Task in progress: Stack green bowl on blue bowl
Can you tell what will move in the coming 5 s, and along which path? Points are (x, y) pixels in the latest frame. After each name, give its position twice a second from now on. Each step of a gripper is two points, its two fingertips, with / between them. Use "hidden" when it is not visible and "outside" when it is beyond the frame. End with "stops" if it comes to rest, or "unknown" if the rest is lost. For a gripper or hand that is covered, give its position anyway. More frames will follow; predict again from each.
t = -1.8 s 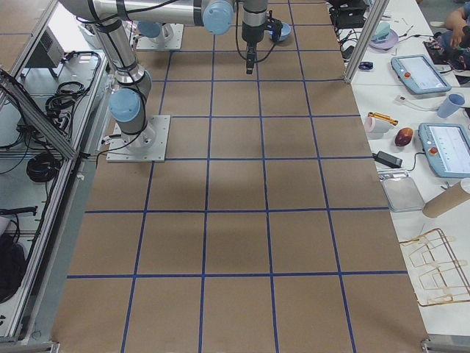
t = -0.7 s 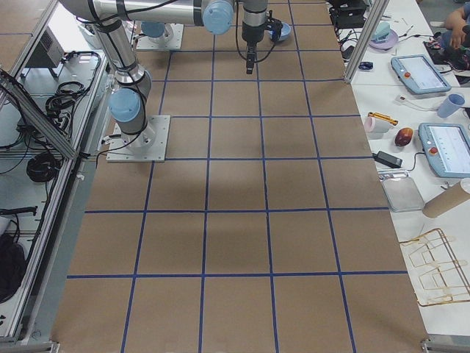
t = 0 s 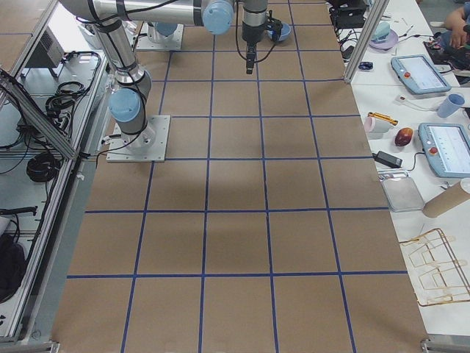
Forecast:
robot's left gripper: outside outside outside outside outside outside/(221, 2) outside/(221, 4) (221, 1)/(220, 5) stops

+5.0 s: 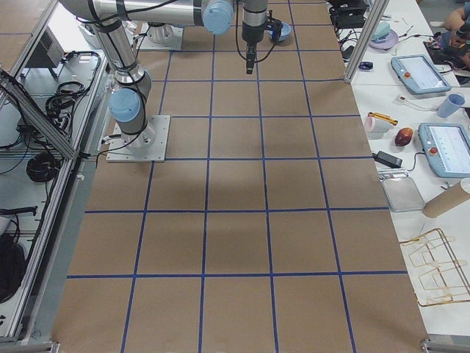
green bowl: hidden hidden hidden hidden hidden (272, 1) (275, 5) (280, 10) (283, 15) (283, 16) (282, 19)
robot's left gripper: (220, 4)/(220, 5) (220, 3)/(220, 3) outside outside outside (264, 3)/(264, 3) (272, 12)/(272, 12) (274, 15)/(274, 16) (274, 18)/(274, 18) stops

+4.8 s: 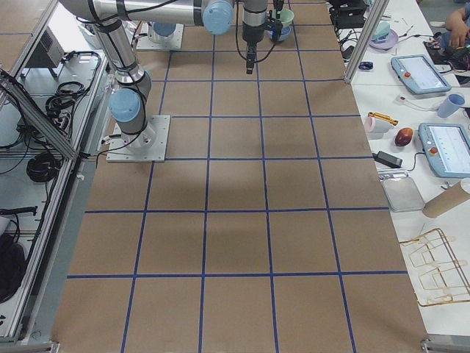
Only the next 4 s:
robot's left gripper: (272, 19)/(273, 20) (272, 17)/(275, 18) (272, 9)/(277, 11) outside outside outside outside stops

